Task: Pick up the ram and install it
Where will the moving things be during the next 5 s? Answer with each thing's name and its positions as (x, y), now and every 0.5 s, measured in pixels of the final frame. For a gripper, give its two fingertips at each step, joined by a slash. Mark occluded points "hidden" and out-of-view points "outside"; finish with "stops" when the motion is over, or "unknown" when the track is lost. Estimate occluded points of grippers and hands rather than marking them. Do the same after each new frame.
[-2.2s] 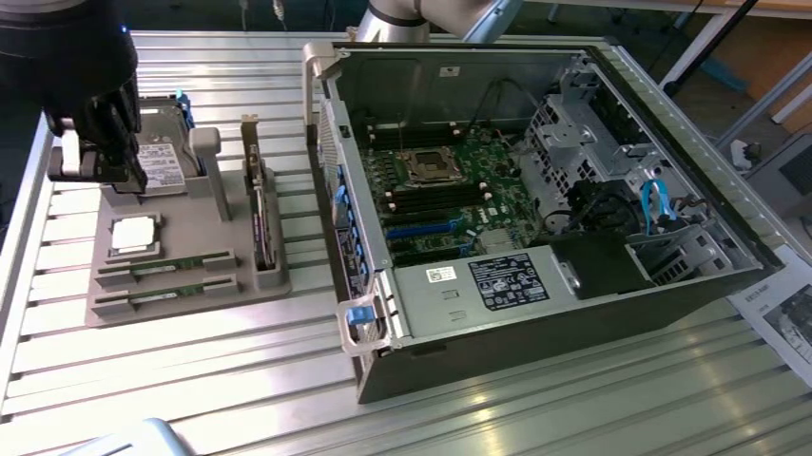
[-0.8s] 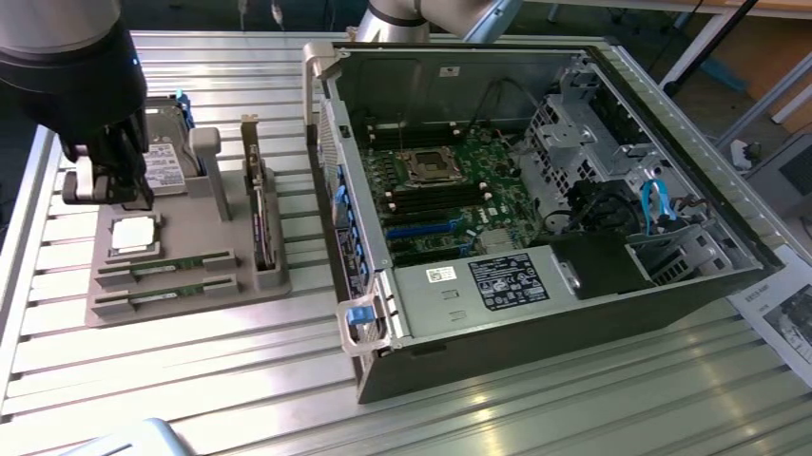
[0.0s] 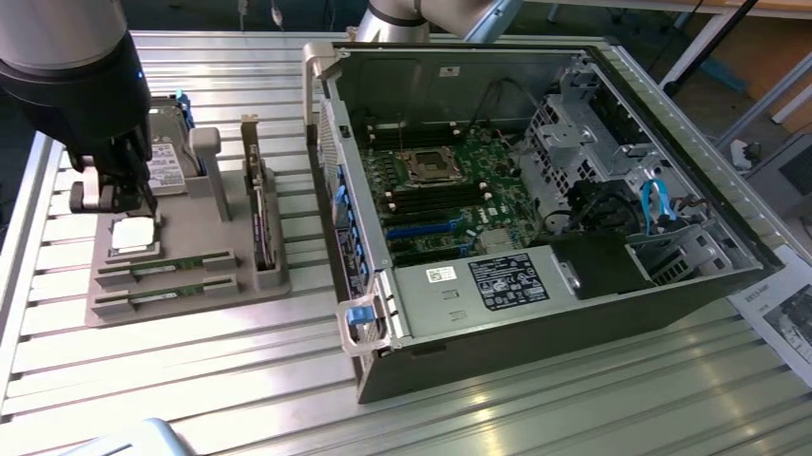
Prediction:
black two-finger gripper: (138, 215)/(142, 200) (138, 216)/(142, 201) (138, 216)/(142, 201) (138, 218)/(142, 201) (139, 222)/(143, 205) (142, 231)/(146, 213) (145, 240)/(149, 222) (147, 247)/(151, 229) (147, 249)/(151, 231) stops

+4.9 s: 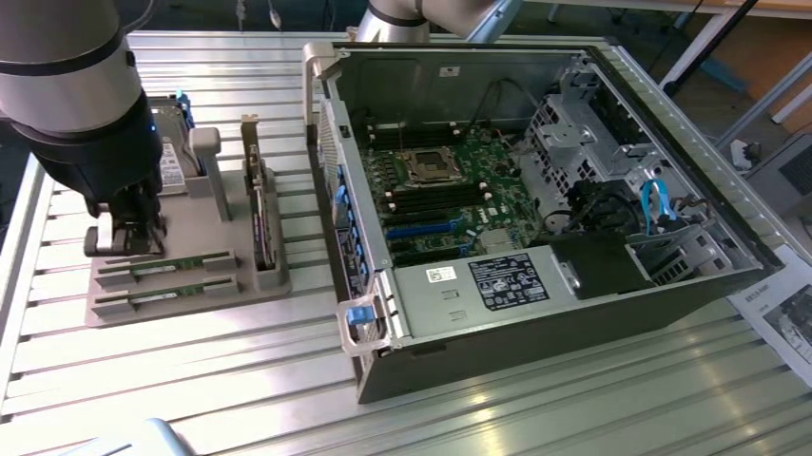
black two-finger gripper: (147, 253)/(151, 236) (148, 255)/(152, 237) (150, 260)/(154, 242) (154, 266)/(157, 248) (155, 268)/(159, 251) (156, 271)/(160, 253) (157, 273)/(161, 255) (159, 276)/(162, 258) (160, 279)/(164, 262) stops

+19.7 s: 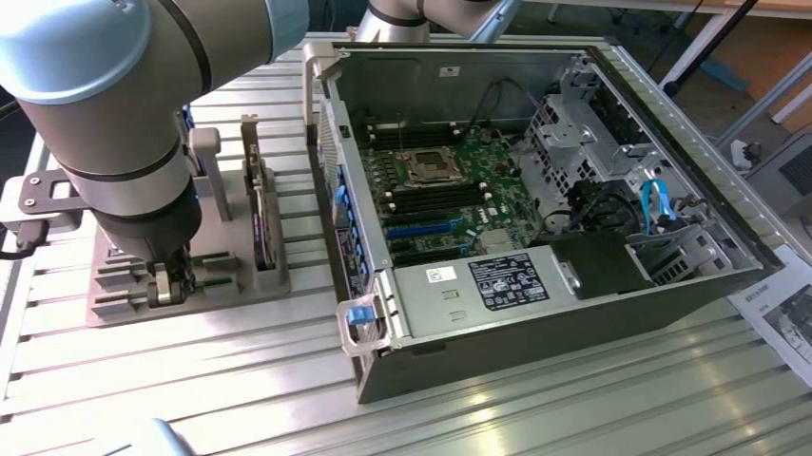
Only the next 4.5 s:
green RAM stick: (166, 293) (166, 293) (165, 291) (162, 289) (159, 283) (155, 278) (151, 273) (148, 267) (143, 262) (139, 257)
black two-finger gripper: (173, 293)/(173, 288) (173, 293)/(173, 288) (172, 291)/(172, 286) (170, 289)/(170, 284) (166, 283)/(166, 278) (163, 277)/(163, 272) (159, 272)/(159, 267) (155, 266)/(155, 261) (152, 260)/(152, 255) (148, 255)/(148, 249)

